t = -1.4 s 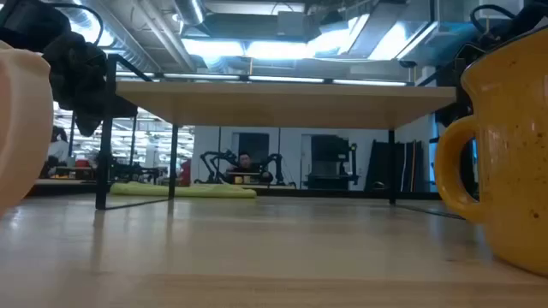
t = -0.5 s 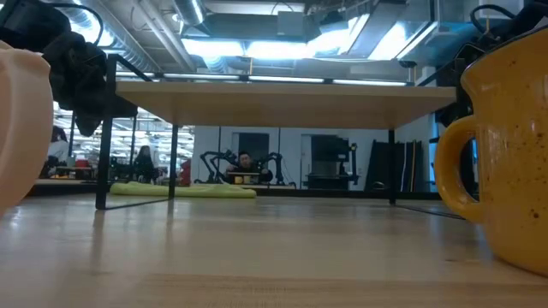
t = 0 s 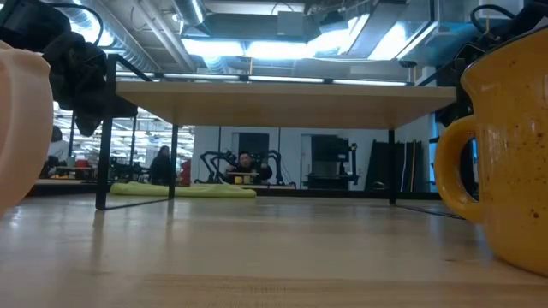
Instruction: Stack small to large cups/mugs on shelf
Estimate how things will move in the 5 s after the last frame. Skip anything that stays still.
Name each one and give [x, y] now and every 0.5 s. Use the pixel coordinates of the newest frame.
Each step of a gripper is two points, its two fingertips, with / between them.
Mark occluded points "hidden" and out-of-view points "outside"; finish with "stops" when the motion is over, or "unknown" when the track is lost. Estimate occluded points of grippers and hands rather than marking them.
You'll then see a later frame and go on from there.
robot's left gripper: [136, 115]/[135, 110] [136, 115]/[135, 110] [136, 115]/[135, 111] [147, 86]/[147, 80] [152, 66]/[152, 60] outside outside outside outside outside outside
robot's right gripper: [458, 79]/[453, 86] [444, 86]/[439, 93] stops

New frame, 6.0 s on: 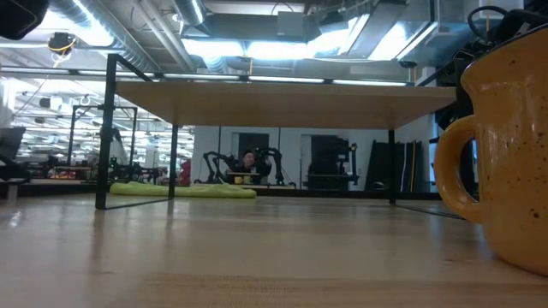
pale pink mug: hidden [3, 86] hidden hidden [187, 45] [191, 47] [196, 50] [202, 54] stops
robot's left gripper: outside outside outside [218, 28]/[218, 28] [199, 66]/[199, 66] [207, 74]/[207, 74] [211, 72]/[211, 71] [216, 76]/[215, 75] [224, 58]/[222, 56] outside outside

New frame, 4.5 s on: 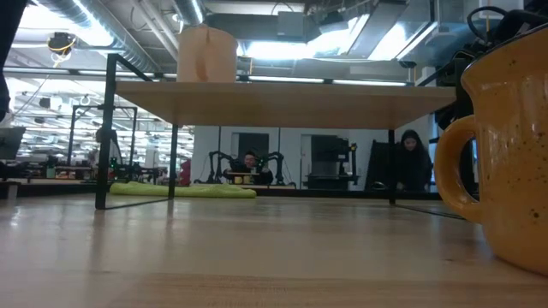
pale pink mug: [206, 56] [202, 57] [198, 57] stops
wooden shelf with black legs: [282, 115] [277, 115] [273, 115] stops
robot's right gripper: [443, 88]/[439, 94] [443, 88]/[439, 95] [408, 86]/[407, 92] outside outside outside outside outside outside outside outside

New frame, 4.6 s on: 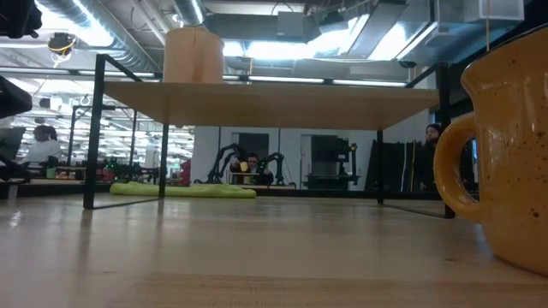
yellow speckled mug: [514, 152] [514, 152] [514, 152] [514, 152] [514, 152] [513, 152] [512, 152] [505, 151] [480, 151] [454, 151] [429, 151]
robot's right gripper: outside outside outside outside outside outside outside outside [516, 124]/[516, 128] [423, 122]/[421, 126] [410, 105]/[405, 125]

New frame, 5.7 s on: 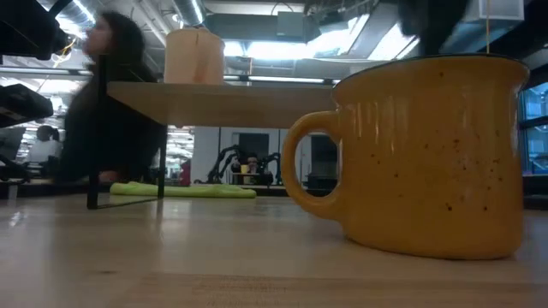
yellow speckled mug: [414, 157] [414, 157] [414, 157] [414, 157] [414, 157] [410, 155] [405, 153] [404, 153] [393, 153] [378, 153] [364, 152]
robot's left gripper: outside outside [98, 139]/[93, 138] [215, 139]/[215, 139] [294, 149]/[294, 149] [310, 142]/[310, 142] [303, 117]/[303, 117] [303, 110]/[304, 110] [317, 128]/[317, 128] [320, 121]/[320, 121] [314, 106]/[314, 106]
robot's right gripper: [452, 25]/[441, 59] outside outside outside outside outside outside [512, 65]/[515, 73] outside [481, 101]/[481, 101] [409, 120]/[409, 121]

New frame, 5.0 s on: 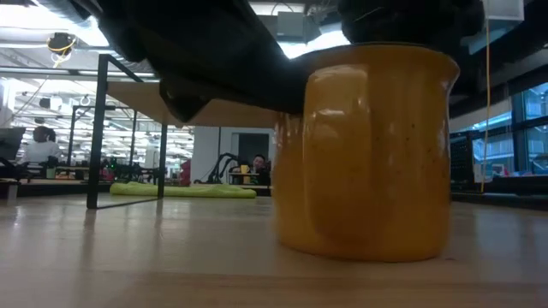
yellow speckled mug: [363, 152] [348, 153] [331, 154] stops
robot's left gripper: [315, 105]/[315, 105] [315, 102]/[315, 102] [226, 152]/[226, 152] [191, 66]/[191, 66] [145, 53]/[145, 53] [142, 52]/[142, 52] [140, 53]/[140, 53] [138, 55]/[138, 55] [139, 55]/[139, 55] [137, 54]/[137, 54] [117, 43]/[117, 43]
robot's right gripper: [406, 122]/[406, 123] [378, 136]/[378, 137] [339, 104]/[344, 110] [282, 31]/[282, 32] [243, 36]/[243, 36] [223, 51]/[223, 51] [205, 53]/[205, 53] [195, 33]/[195, 33] [187, 17]/[187, 17] [208, 1]/[209, 5] [373, 43]/[373, 59]

